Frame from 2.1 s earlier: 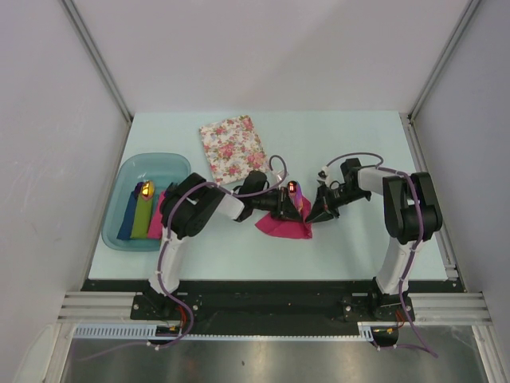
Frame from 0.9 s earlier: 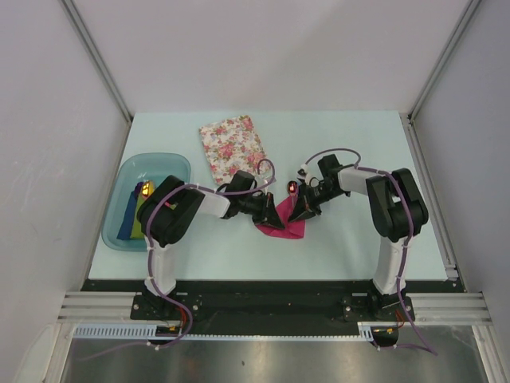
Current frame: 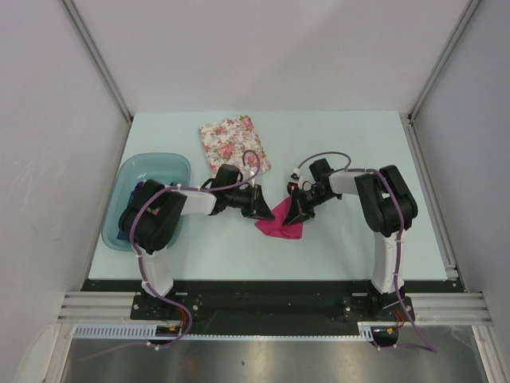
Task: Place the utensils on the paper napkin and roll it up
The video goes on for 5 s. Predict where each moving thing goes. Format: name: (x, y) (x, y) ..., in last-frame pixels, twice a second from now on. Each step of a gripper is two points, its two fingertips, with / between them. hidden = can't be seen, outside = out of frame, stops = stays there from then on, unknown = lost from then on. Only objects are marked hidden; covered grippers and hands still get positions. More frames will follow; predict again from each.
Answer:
robot's left gripper: (273, 219)/(275, 218) (269, 213)/(272, 212) (267, 205)/(269, 204) (278, 210)/(278, 210) (287, 225)/(287, 225) (292, 224)/(292, 224) (287, 228)/(287, 228) (284, 230)/(284, 230) (284, 230)/(284, 230) (284, 230)/(284, 230) (270, 206)/(273, 213)
robot's right gripper: (284, 225)/(284, 225) (275, 220)/(284, 225) (273, 218)/(283, 225) (273, 217)/(283, 225) (273, 217)/(283, 225) (273, 217)/(283, 225) (273, 217)/(283, 225) (273, 215)/(283, 223) (285, 197)/(292, 202) (285, 211)/(286, 212) (285, 215)/(285, 215)

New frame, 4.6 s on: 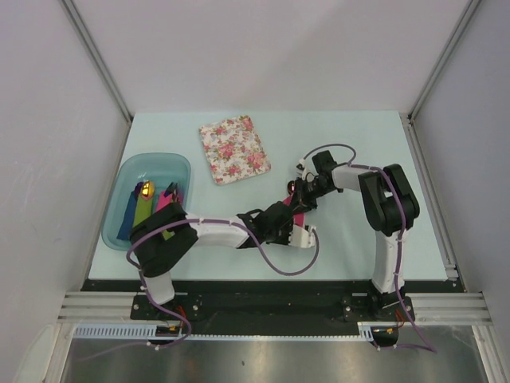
robot's left gripper: (283, 230)/(283, 230) (268, 199)/(273, 206) (267, 220)/(276, 220) (271, 219)/(280, 218) (275, 220)/(275, 220) (270, 221)/(270, 221) (269, 223)/(269, 223) (265, 221)/(268, 220) (287, 218)/(288, 218) (287, 228)/(287, 228) (287, 228)/(287, 228)
robot's right gripper: (286, 214)/(287, 215) (285, 215)/(285, 215) (285, 215)/(285, 215) (284, 215)/(285, 215) (284, 215)/(285, 215) (286, 197)/(290, 199) (283, 206)/(286, 207) (285, 211)/(287, 211) (286, 211)/(288, 211) (286, 210)/(289, 210) (289, 201)/(291, 201)

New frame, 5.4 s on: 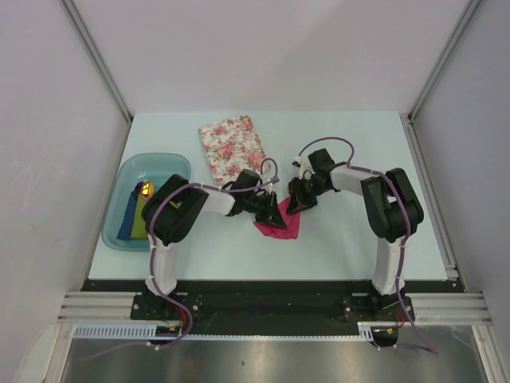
robot's left gripper: (287, 228)/(287, 228) (287, 223)/(289, 222) (287, 227)/(289, 227) (243, 211)/(258, 211) (255, 220)/(267, 219) (278, 220)/(288, 219) (263, 227)/(270, 224) (269, 225)/(275, 223) (285, 216)/(285, 216) (293, 224)/(293, 224) (292, 226)/(292, 226)

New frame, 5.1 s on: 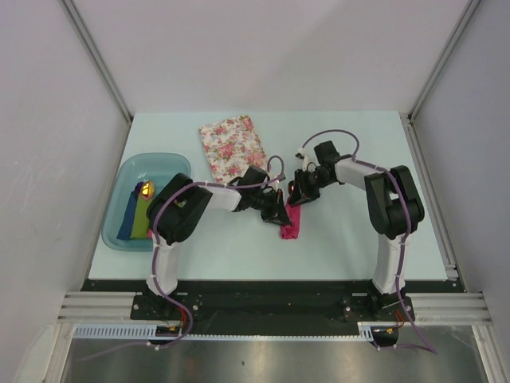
robot's left gripper: (292, 226)/(292, 226) (292, 226)/(292, 226) (295, 225)/(295, 225) (308, 221)/(308, 221) (305, 226)/(307, 225) (305, 225)/(313, 222) (305, 225)/(312, 223) (306, 222)/(313, 220) (300, 219)/(302, 218) (295, 237)/(297, 237) (295, 238)/(296, 237)
robot's right gripper: (289, 205)/(292, 205) (292, 200)/(293, 200) (293, 207)/(293, 207) (293, 207)/(293, 207) (293, 207)/(293, 207) (301, 194)/(311, 199) (300, 213)/(305, 214) (302, 215)/(305, 216) (303, 215)/(305, 216) (303, 215)/(305, 216) (300, 202)/(305, 203)

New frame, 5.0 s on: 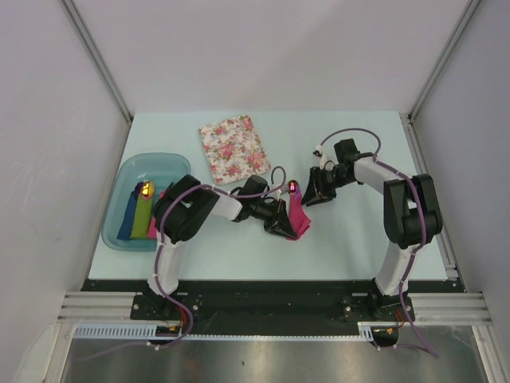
pink paper napkin: (297, 217) (297, 217) (297, 217) (298, 217) (299, 219) (299, 219) (299, 219) (298, 217) (294, 210) (291, 195) (282, 184)
shiny copper spoon: (293, 207) (293, 207) (293, 207) (293, 207) (294, 207) (294, 207) (294, 207) (292, 206) (289, 198) (284, 181) (273, 170)
iridescent purple knife: (296, 208) (296, 208) (296, 208) (297, 208) (297, 208) (297, 208) (297, 208) (295, 206) (291, 198) (286, 180) (276, 166)
robot's left gripper: (295, 238)/(296, 237) (295, 238)/(298, 236) (296, 235)/(300, 233) (300, 223)/(302, 222) (300, 235)/(300, 235) (300, 235)/(300, 235) (300, 235)/(300, 235) (298, 231)/(301, 230) (261, 170)/(275, 171) (224, 152)/(241, 160) (234, 156)/(242, 171)
robot's right gripper: (301, 204)/(306, 205) (296, 214)/(299, 214) (302, 223)/(305, 223) (302, 223)/(306, 223) (304, 222)/(309, 222) (301, 207)/(309, 208) (297, 208)/(302, 209) (298, 208)/(298, 208) (295, 198)/(295, 198) (290, 177)/(290, 177) (279, 161)/(279, 161)

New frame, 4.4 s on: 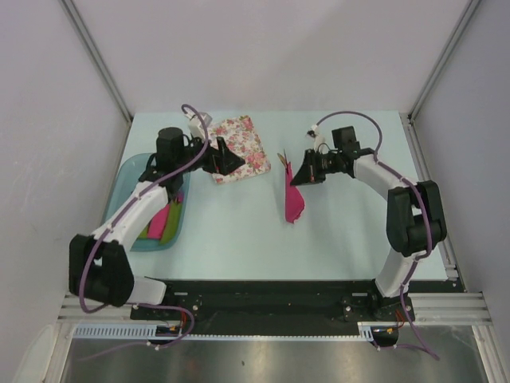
pink paper napkin: (293, 197) (284, 187) (275, 187) (276, 196) (274, 189) (267, 180) (265, 176) (265, 175) (263, 178) (261, 179) (261, 175)
shiny copper spoon: (287, 184) (276, 173) (265, 173) (262, 182) (259, 177) (255, 165) (251, 162) (251, 162) (255, 167) (256, 170) (255, 165)
iridescent purple knife: (288, 183) (278, 169) (267, 169) (265, 179) (261, 173) (255, 162) (252, 159) (252, 159) (256, 164) (257, 167) (257, 162)
robot's left gripper: (227, 156)/(245, 161) (229, 155)/(238, 168) (258, 170)/(259, 193) (274, 184)/(272, 199) (276, 186)/(275, 187) (264, 168)/(264, 168) (263, 166)/(263, 167) (263, 168)/(263, 169) (269, 175)/(269, 176) stops
robot's right gripper: (291, 184)/(291, 184) (282, 161)/(282, 161) (271, 175)/(271, 175) (269, 184)/(269, 184) (271, 178)/(271, 178) (281, 194)/(284, 171) (288, 185)/(288, 185) (287, 176)/(287, 176) (267, 184)/(267, 184) (255, 191)/(255, 191) (255, 188)/(255, 188)

